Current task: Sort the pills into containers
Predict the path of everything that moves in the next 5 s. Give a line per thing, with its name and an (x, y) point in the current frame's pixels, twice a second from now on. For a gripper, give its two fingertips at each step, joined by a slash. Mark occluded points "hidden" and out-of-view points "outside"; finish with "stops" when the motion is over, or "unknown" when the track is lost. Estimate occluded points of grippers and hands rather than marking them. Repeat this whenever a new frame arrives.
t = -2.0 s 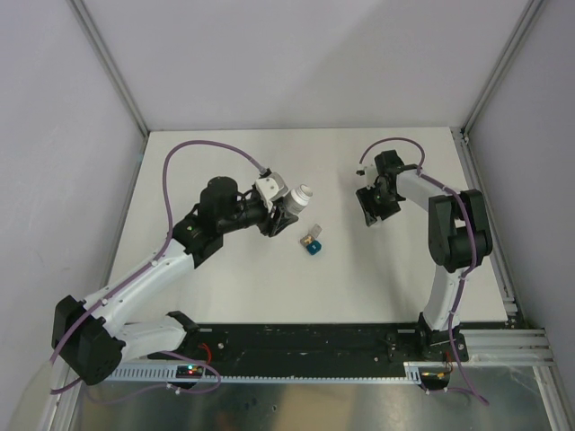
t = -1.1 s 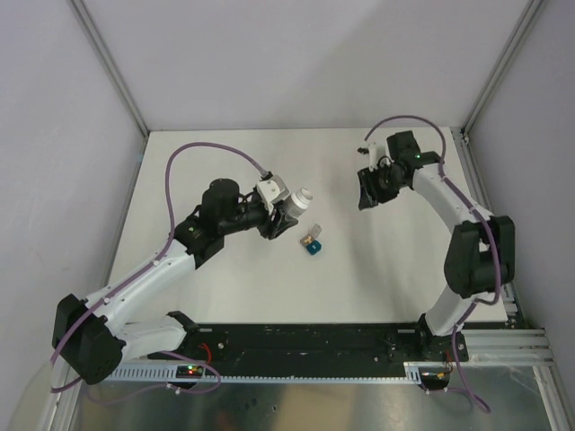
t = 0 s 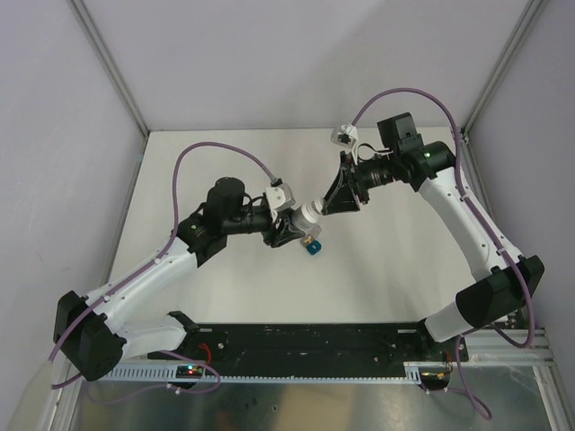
white bottle cap: (319, 207) (316, 211) (318, 212) (318, 213) (316, 217) stops
robot's right gripper: (322, 211)/(323, 203) (320, 215)/(320, 207) (322, 215)/(323, 207) (322, 218)/(323, 209) (320, 220)/(321, 212) (317, 223)/(318, 215) (316, 222)/(318, 214) (314, 221)/(315, 215) (312, 220)/(314, 216) (314, 224)/(317, 219) (314, 226)/(318, 219)

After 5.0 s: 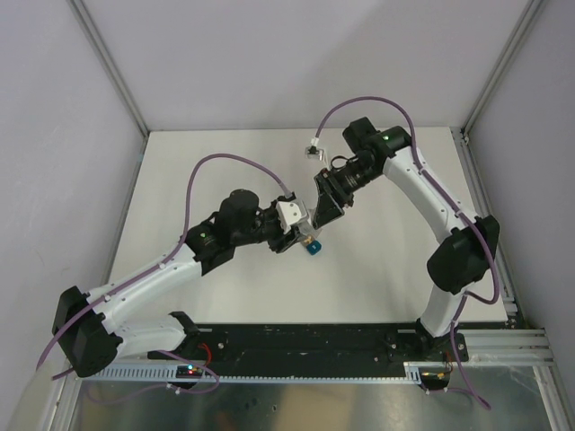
white pill bottle: (301, 226) (302, 228) (303, 232) (305, 239) (305, 240) (304, 240) (304, 240) (303, 239) (300, 233) (297, 228) (297, 226)
white bottle cap: (312, 217) (314, 218) (317, 223) (318, 230) (319, 232) (318, 232) (317, 232) (315, 230) (311, 224) (308, 219) (307, 217)
robot's left gripper: (299, 219)/(306, 237) (301, 221)/(307, 238) (304, 231)/(307, 249) (306, 237)/(307, 255) (307, 238)/(307, 255) (306, 237)/(307, 254) (304, 236)/(305, 254) (302, 237)/(305, 254) (296, 229)/(301, 245) (289, 225)/(297, 240) (289, 224)/(297, 240)
robot's right gripper: (314, 226)/(318, 219) (323, 228)/(329, 215) (335, 238)/(339, 213) (324, 245)/(325, 215) (322, 240)/(322, 218) (320, 237)/(320, 222) (321, 239)/(320, 225) (318, 238)/(319, 225) (314, 230)/(316, 220) (307, 223)/(310, 216) (308, 223)/(312, 217)

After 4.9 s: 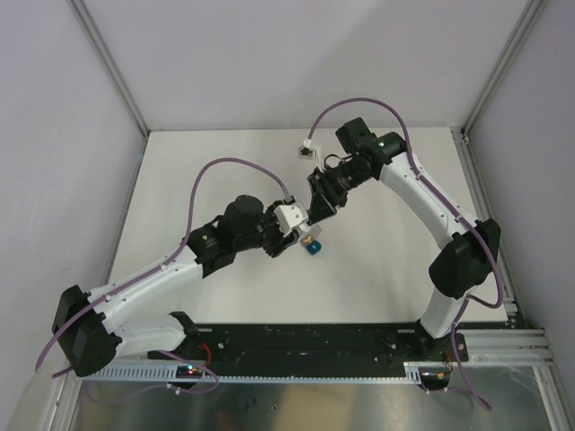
white pill bottle: (296, 227) (298, 224) (298, 223) (301, 231) (304, 238) (304, 240) (303, 239) (302, 238) (299, 226) (297, 221) (296, 216)
white bottle cap: (306, 218) (308, 214) (310, 213) (314, 222) (317, 229) (317, 231) (316, 231) (314, 229) (310, 217) (308, 212) (307, 207)
robot's left gripper: (289, 224)/(297, 240) (292, 219)/(300, 235) (296, 216)/(304, 232) (301, 227)/(306, 244) (306, 237)/(307, 254) (306, 239)/(307, 256) (305, 239)/(306, 256) (302, 236)/(305, 254) (296, 224)/(303, 240) (288, 222)/(297, 237) (290, 214)/(301, 229)
robot's right gripper: (308, 223)/(311, 217) (308, 227)/(313, 218) (313, 230)/(320, 219) (334, 236)/(338, 213) (324, 244)/(325, 213) (319, 239)/(320, 222) (318, 239)/(318, 225) (317, 238)/(318, 225) (310, 224)/(314, 214) (305, 221)/(310, 214) (305, 219)/(312, 211)

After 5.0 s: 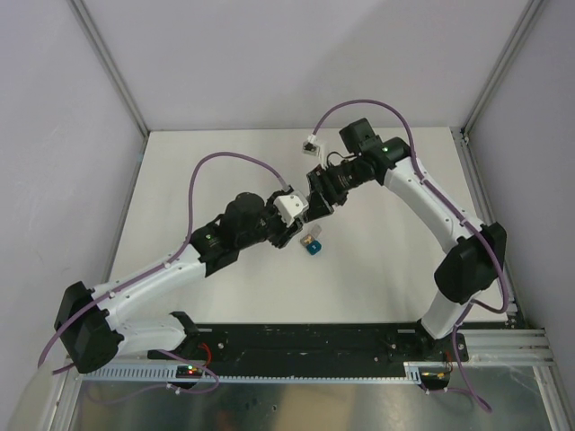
white pill bottle: (296, 215) (299, 221) (306, 241) (306, 245) (306, 246) (301, 233) (299, 219) (300, 213) (302, 225) (305, 243) (305, 244)
white bottle cap: (306, 207) (312, 211) (319, 231) (320, 236) (319, 237) (312, 224) (310, 208) (311, 202) (314, 216) (319, 234) (319, 235)
robot's left gripper: (291, 213)/(302, 228) (297, 215)/(306, 230) (308, 239)/(310, 256) (309, 245)/(309, 262) (308, 245)/(308, 262) (299, 231)/(306, 247) (286, 218)/(297, 232) (290, 206)/(301, 220) (302, 225)/(307, 242) (309, 242)/(308, 259) (309, 244)/(308, 261)
robot's right gripper: (305, 219)/(312, 211) (319, 224)/(328, 206) (328, 242)/(329, 211) (321, 249)/(320, 223) (319, 245)/(318, 230) (313, 228)/(315, 219) (304, 213)/(309, 210) (313, 206)/(322, 197) (329, 225)/(334, 199) (323, 245)/(322, 216) (319, 244)/(317, 226)

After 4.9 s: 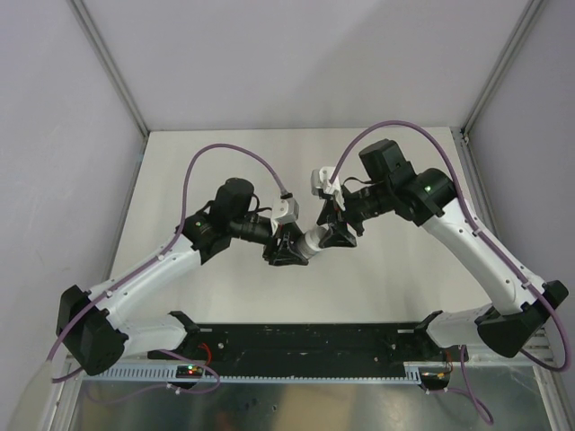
white pill bottle: (305, 244) (304, 237) (302, 222) (304, 214) (304, 220) (304, 238) (304, 242) (300, 235) (297, 221) (298, 212) (298, 214)
white bottle cap: (319, 235) (316, 228) (312, 213) (314, 203) (315, 210) (318, 230) (317, 234) (312, 227) (308, 211) (309, 203) (310, 204)
robot's left gripper: (309, 244)/(308, 261) (306, 239)/(309, 255) (293, 220)/(303, 235) (291, 206)/(303, 221) (296, 213)/(305, 229) (305, 238)/(307, 255) (305, 242)/(306, 259) (300, 237)/(303, 253) (288, 218)/(298, 233) (289, 209)/(300, 225) (292, 210)/(302, 226)
robot's right gripper: (319, 245)/(317, 224) (317, 237)/(317, 225) (310, 216)/(313, 212) (310, 210)/(317, 207) (327, 211)/(334, 194) (324, 238)/(325, 212) (319, 242)/(318, 226) (314, 235)/(315, 224) (306, 213)/(309, 210) (307, 214)/(314, 203) (322, 218)/(331, 197)

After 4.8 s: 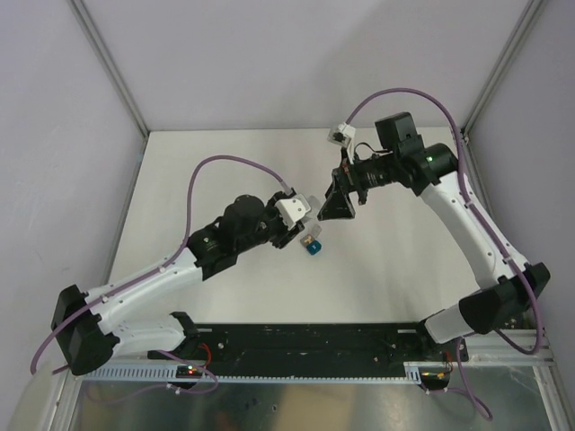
white pill bottle: (298, 215) (296, 212) (299, 224) (301, 235) (300, 237) (299, 231) (298, 224) stops
white bottle cap: (311, 205) (308, 202) (312, 214) (313, 226) (311, 227) (310, 221) (308, 214) stops
robot's left gripper: (292, 210)/(302, 226) (291, 210)/(301, 225) (301, 223)/(304, 240) (304, 236)/(305, 252) (303, 238)/(304, 254) (299, 230)/(304, 246) (293, 219)/(301, 235) (293, 215)/(301, 230) (299, 221)/(305, 237) stops
robot's right gripper: (318, 216)/(326, 196) (327, 214)/(336, 195) (322, 236)/(327, 208) (316, 243)/(317, 215) (313, 236)/(313, 223) (310, 229)/(312, 217) (307, 220)/(311, 209) (306, 227)/(313, 206) (306, 225)/(313, 203) (304, 228)/(311, 209) (304, 226)/(308, 213)

